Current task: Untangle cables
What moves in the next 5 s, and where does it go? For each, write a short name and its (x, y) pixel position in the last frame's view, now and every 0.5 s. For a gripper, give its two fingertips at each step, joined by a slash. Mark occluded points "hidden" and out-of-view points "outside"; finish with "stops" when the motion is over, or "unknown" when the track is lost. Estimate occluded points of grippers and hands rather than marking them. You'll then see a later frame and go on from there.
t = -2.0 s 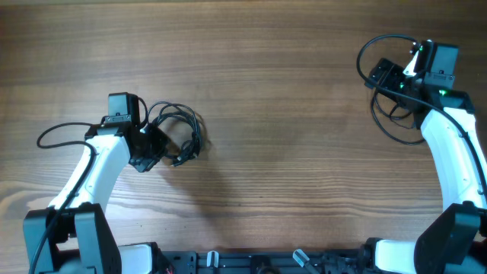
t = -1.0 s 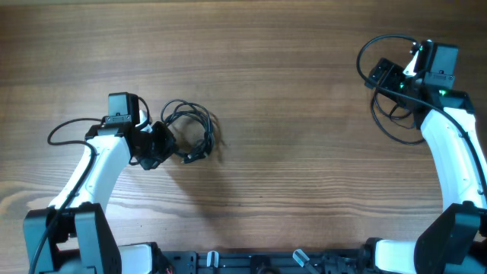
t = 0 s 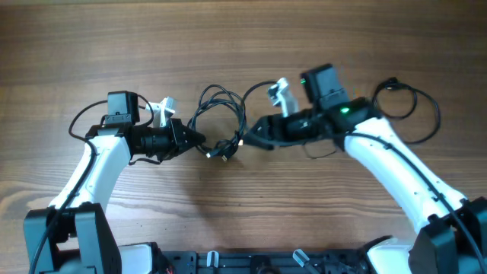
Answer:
thick black cable: (217, 126) (217, 128) (218, 129) (218, 131) (218, 133) (215, 135) (205, 137) (203, 137) (219, 136) (223, 131) (224, 121)
thin black cable: (221, 120) (221, 122) (222, 123) (223, 125) (223, 127) (219, 129) (210, 133) (207, 133) (225, 131) (230, 124) (231, 114)
robot's left gripper: (203, 138)/(203, 138) (204, 142)/(204, 142) (205, 143)/(205, 143) (207, 143)/(207, 143) (207, 143)/(207, 143) (206, 143)/(206, 143) (198, 143)/(198, 143) (187, 147)/(187, 147) (202, 146)/(202, 146) (207, 139)/(207, 139) (207, 130)/(207, 129)
robot's right gripper: (246, 139)/(265, 136) (232, 144)/(244, 139) (233, 156)/(249, 150) (235, 145)/(239, 145) (240, 142)/(247, 142) (246, 139)/(246, 139) (270, 122)/(270, 122) (283, 137)/(284, 136) (261, 142)/(273, 141) (256, 149)/(264, 149) (244, 138)/(251, 138)

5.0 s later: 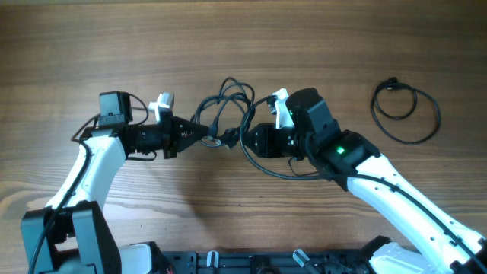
thick black cable: (224, 122) (221, 123) (219, 126) (221, 126) (222, 126) (221, 125) (221, 123) (221, 121) (221, 121) (230, 127) (236, 129)
thin black cable: (231, 114) (228, 116) (227, 120) (231, 122) (232, 122) (231, 122) (230, 121) (230, 121) (230, 123) (240, 128) (245, 134)
robot's left gripper: (208, 131)/(208, 131) (208, 134)/(208, 134) (208, 134)/(208, 134) (207, 135)/(208, 135) (207, 135)/(208, 135) (205, 131)/(205, 131) (205, 132)/(205, 132) (205, 130)/(205, 130) (205, 130)/(205, 130) (211, 134)/(211, 134) (221, 137)/(221, 137)
robot's right gripper: (243, 139)/(252, 139) (236, 142)/(244, 142) (232, 142)/(241, 142) (256, 122)/(269, 122) (242, 144)/(260, 141) (237, 168)/(253, 164) (242, 156)/(248, 152) (239, 148)/(254, 146) (254, 169)/(266, 168) (250, 146)/(265, 138) (241, 160)/(251, 154)

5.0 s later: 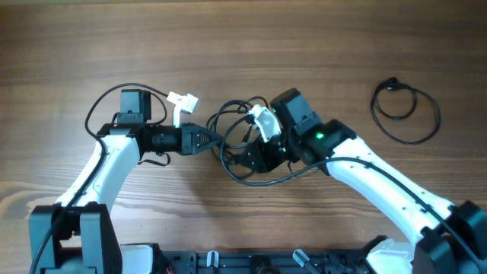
thick black cable: (236, 129) (237, 128) (241, 124) (228, 126) (236, 129) (249, 132) (249, 132) (240, 130) (226, 128) (221, 125) (228, 119)
thin black cable: (245, 134) (247, 135) (252, 121) (237, 123) (247, 126) (259, 129) (260, 130) (260, 129) (258, 127) (256, 129) (252, 135)
robot's left gripper: (221, 137)/(221, 137) (222, 137)/(222, 137) (225, 135)/(225, 135) (199, 135)/(199, 135) (221, 137)/(221, 137) (232, 142)/(232, 142) (232, 142)/(232, 142) (236, 143)/(236, 143) (215, 136)/(215, 136) (199, 136)/(199, 136) (212, 130)/(212, 130)
robot's right gripper: (240, 161)/(250, 155) (257, 144)/(257, 144) (300, 116)/(301, 117) (316, 120)/(317, 121) (291, 122)/(308, 125) (286, 128)/(293, 129) (278, 140)/(286, 142) (297, 134)/(297, 134) (323, 133)/(324, 133) (324, 149)/(324, 150) (293, 155)/(299, 157)

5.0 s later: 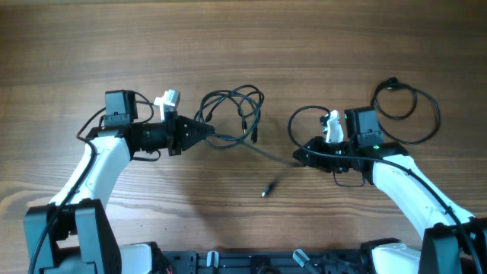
thick black cable: (228, 119) (230, 119) (242, 126) (244, 129) (244, 129) (243, 129) (243, 128) (244, 131) (246, 139) (242, 148) (245, 150)
thin black cable: (253, 135) (246, 124) (255, 128) (258, 129) (257, 129) (256, 128) (257, 125) (258, 124) (258, 132) (254, 142) (256, 142)
robot's left gripper: (212, 130)/(212, 130) (213, 130)/(213, 130) (225, 139)/(225, 139) (225, 139)/(225, 139) (225, 139)/(225, 139) (225, 139)/(225, 139) (225, 139)/(225, 139) (219, 135)/(224, 136) (216, 133)/(226, 135) (221, 134)/(221, 134) (215, 133)/(222, 133)
robot's right gripper: (294, 155)/(299, 157) (280, 134)/(291, 134) (276, 127)/(284, 124) (278, 114)/(283, 116) (268, 116)/(274, 118) (270, 107)/(276, 109) (258, 118)/(258, 118) (264, 113)/(265, 113) (264, 120)/(264, 120) (258, 134)/(258, 134) (262, 131)/(263, 131)

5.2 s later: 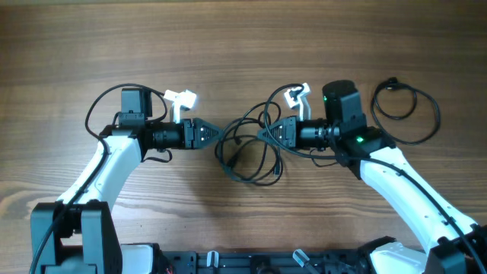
thick black cable: (244, 152) (242, 152) (239, 151) (237, 151) (230, 143) (225, 138) (236, 140) (234, 144) (219, 150) (209, 156) (198, 147)
thin black cable: (255, 144) (253, 144) (251, 144) (251, 144) (257, 136) (262, 132) (267, 133) (257, 132) (239, 131) (238, 135) (267, 135)
robot's left gripper: (214, 132)/(222, 132) (216, 132)/(221, 132) (216, 132)/(220, 132) (218, 132)/(218, 132) (187, 141)/(187, 141) (187, 146)/(187, 146) (161, 158)/(172, 142) (191, 140)/(210, 128) (194, 138)/(209, 129) (205, 137)/(205, 137) (160, 147)/(160, 147)
robot's right gripper: (258, 135)/(259, 135) (253, 136)/(253, 136) (252, 134)/(252, 134) (252, 134)/(253, 134) (270, 138)/(271, 138) (295, 144)/(295, 144) (312, 139)/(312, 139) (278, 127)/(278, 127) (253, 126)/(253, 126) (244, 127)/(244, 127) (302, 135)/(302, 136)

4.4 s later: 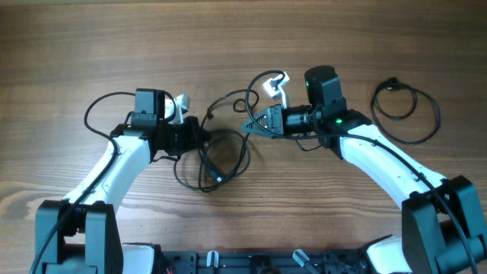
thick black cable: (212, 158) (201, 149) (189, 146) (183, 151) (185, 153) (193, 151) stops
thin black cable: (232, 135) (262, 135) (284, 135) (286, 134) (281, 134) (283, 135) (283, 135) (282, 135) (279, 135) stops
robot's left gripper: (209, 136)/(210, 135) (161, 147)/(161, 146) (141, 159)/(141, 158) (132, 162)/(132, 162) (127, 177)/(140, 147) (162, 162)/(175, 135) (187, 190)/(198, 174) (189, 180)/(194, 173) (194, 188)/(198, 176) (196, 184)/(199, 176) (200, 182)/(203, 174)
robot's right gripper: (242, 127)/(242, 127) (285, 134)/(285, 134) (345, 130)/(346, 130) (323, 125)/(339, 132) (287, 135)/(309, 138) (251, 159)/(273, 147) (236, 163)/(257, 149) (240, 181)/(260, 168) (238, 187)/(256, 167) (236, 191)/(249, 169) (240, 188)/(248, 173)

